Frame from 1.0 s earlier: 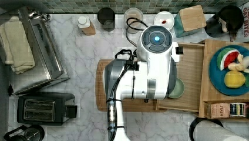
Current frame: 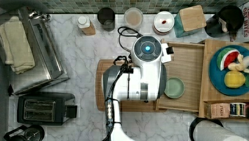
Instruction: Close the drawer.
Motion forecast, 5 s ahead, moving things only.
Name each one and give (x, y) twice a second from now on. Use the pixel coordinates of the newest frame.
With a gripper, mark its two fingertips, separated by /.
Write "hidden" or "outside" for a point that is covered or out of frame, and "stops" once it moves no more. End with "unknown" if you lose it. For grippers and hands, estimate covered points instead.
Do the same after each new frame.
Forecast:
wooden drawer with black handle: (180, 76) (180, 76) (180, 76) (180, 76) (182, 76) (183, 76) (191, 76) (201, 77) (214, 78) (218, 78) (222, 78)
small green bowl: (174, 88) (174, 88) (174, 88) (174, 88) (175, 88) (176, 88) (184, 89) (194, 89) hidden hidden hidden
robot gripper: (146, 65)/(147, 68) (138, 69)/(139, 72) (129, 73)/(130, 75) (131, 73)/(133, 76) (139, 76)/(140, 78) (146, 78)/(147, 80) (155, 79)/(157, 81) (166, 80)/(168, 82) (179, 81)/(181, 84) (184, 82)/(185, 84) (188, 82)/(189, 84)

